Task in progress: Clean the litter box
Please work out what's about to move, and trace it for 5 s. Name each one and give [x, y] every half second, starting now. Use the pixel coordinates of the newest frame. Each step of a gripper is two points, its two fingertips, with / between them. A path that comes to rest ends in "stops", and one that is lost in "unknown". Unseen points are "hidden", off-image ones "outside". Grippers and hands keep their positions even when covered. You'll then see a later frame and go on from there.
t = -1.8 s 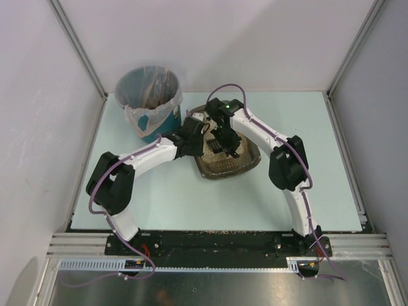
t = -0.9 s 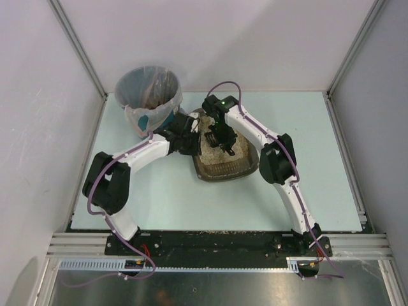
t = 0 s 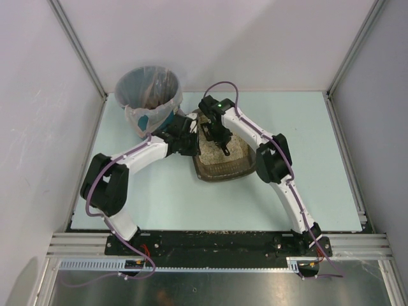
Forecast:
black slotted scoop: [213, 136] [217, 145] [220, 152] [221, 154] [222, 155] [222, 156] [221, 157] [222, 157] stops
robot's left gripper: [196, 154]/[200, 154] [192, 156]/[204, 158] [203, 151]/[214, 159] [209, 152]/[220, 161] [209, 152]/[220, 162] [207, 150]/[219, 161] [208, 147]/[219, 158] [214, 155]/[221, 164] [221, 162]/[221, 162] stops
robot's right gripper: [221, 147]/[225, 145] [223, 148]/[227, 146] [227, 162]/[231, 161] [227, 164]/[231, 162] [227, 166]/[231, 165] [227, 168]/[230, 166] [226, 170]/[229, 169] [227, 169]/[231, 167] [228, 167]/[236, 164] stops

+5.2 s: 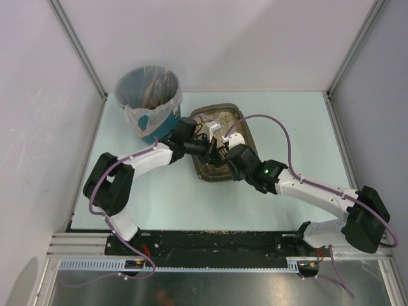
black slotted scoop: [226, 156] [231, 152] [228, 149] [219, 144] [213, 137] [212, 135] [213, 137] [214, 140] [217, 145] [220, 145] [223, 142]
beige litter clumps: hidden hidden hidden hidden hidden hidden hidden [210, 133] [213, 140] [217, 139] [219, 136]
robot's left gripper: [224, 163]/[224, 163] [213, 151]/[226, 160] [193, 158]/[210, 162] [191, 159]/[201, 161] [191, 158]/[200, 159] [192, 158]/[199, 159] [190, 159]/[202, 161] [188, 156]/[204, 159] [180, 143]/[197, 146] [167, 140]/[185, 141] [165, 140]/[183, 140]
robot's right gripper: [232, 169]/[236, 167] [236, 166]/[241, 164] [236, 155]/[241, 153] [225, 150]/[230, 148] [219, 146]/[223, 144] [220, 149]/[224, 148] [218, 149]/[222, 148] [221, 152]/[225, 150] [226, 159]/[230, 158] stops

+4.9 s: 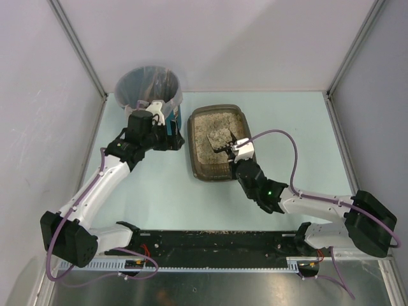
black slotted scoop: [222, 143] [223, 137] [224, 136] [226, 134] [228, 131] [227, 130] [228, 129] [227, 129] [226, 129] [224, 131] [222, 131]
beige litter clumps: [219, 137] [220, 131] [221, 132] [223, 131] [225, 128] [224, 126] [225, 124] [224, 124] [222, 125] [220, 127] [218, 128]
robot's left gripper: [165, 139]/[183, 140] [164, 133]/[182, 133] [147, 115]/[169, 113] [130, 112]/[152, 106] [129, 114]/[151, 108] [127, 113]/[149, 108] [126, 114]/[148, 108] [125, 115]/[148, 109] [123, 115]/[146, 109] [118, 108]/[141, 101] [109, 110]/[130, 100]
robot's right gripper: [229, 159]/[233, 157] [228, 155]/[233, 153] [230, 152]/[234, 151] [230, 151]/[235, 150] [232, 148]/[237, 147] [231, 147]/[236, 146] [231, 146]/[236, 145] [232, 144]/[236, 143] [230, 145]/[235, 144] [229, 145]/[234, 144] [226, 146]/[231, 145]

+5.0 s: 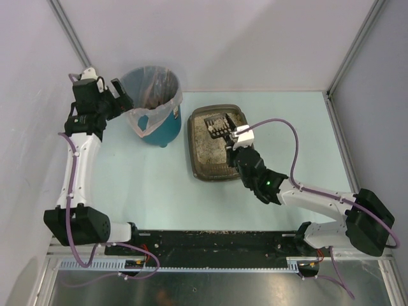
teal bin with plastic liner: [150, 106] [150, 106] [150, 106] [153, 106] [154, 112] [155, 122] [158, 129] stops
black slotted scoop: [222, 131] [222, 132] [220, 134] [220, 131] [219, 120] [210, 109] [187, 105] [173, 114] [164, 122] [165, 121] [164, 128]
beige litter clumps: [217, 128] [217, 129] [216, 130] [216, 126] [215, 115] [205, 103] [181, 100] [167, 110] [158, 119] [160, 121] [160, 129]
robot's left gripper: [110, 110]/[130, 100] [110, 105]/[129, 94] [120, 106]/[131, 99] [124, 103]/[124, 103] [125, 104]/[125, 104] [124, 111]/[124, 111] [129, 121]/[129, 121] stops
robot's right gripper: [226, 146]/[231, 145] [225, 147]/[230, 146] [222, 151]/[226, 150] [226, 147]/[231, 145] [224, 136]/[229, 135] [220, 121]/[225, 120] [194, 126]/[198, 122] [189, 126]/[192, 122] [178, 132]/[178, 127] [178, 132]/[178, 127] [179, 143]/[178, 139]

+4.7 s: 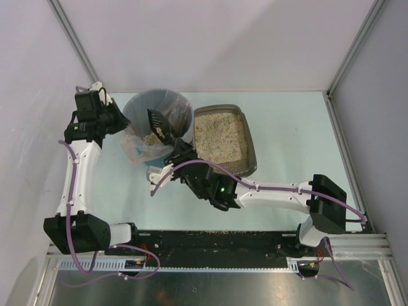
black slotted scoop: [164, 131] [164, 126] [166, 130] [168, 127] [170, 131] [168, 126] [171, 121] [174, 116] [198, 121] [222, 128] [220, 140]
beige litter clumps: [159, 133] [160, 127] [161, 129] [164, 125] [166, 130] [164, 128] [162, 132] [160, 137] stops
robot's left gripper: [129, 121]/[129, 121] [129, 121]/[129, 121] [129, 121]/[129, 121] [129, 121]/[129, 121] [130, 120]/[130, 120] [130, 121]/[130, 121] [131, 120]/[131, 120] [131, 121]/[131, 121] [129, 121]/[130, 120] [124, 116]/[135, 110] [119, 116]/[137, 108]
robot's right gripper: [177, 143]/[177, 139] [179, 135]/[179, 132] [180, 148]/[180, 144] [183, 143]/[183, 140] [185, 150]/[184, 147] [185, 142]/[184, 139] [187, 151]/[187, 147] [190, 134]/[189, 131] [216, 126]/[219, 122] [234, 142]/[239, 139] [226, 144]/[231, 143]

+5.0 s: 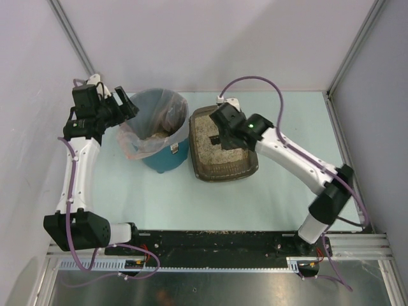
robot's right gripper: [226, 144]/[231, 143] [229, 142]/[234, 141] [227, 143]/[231, 142] [225, 144]/[229, 143] [225, 149]/[229, 148] [223, 147]/[227, 146] [222, 145]/[226, 144] [223, 150]/[227, 149] [225, 149]/[229, 148] stops

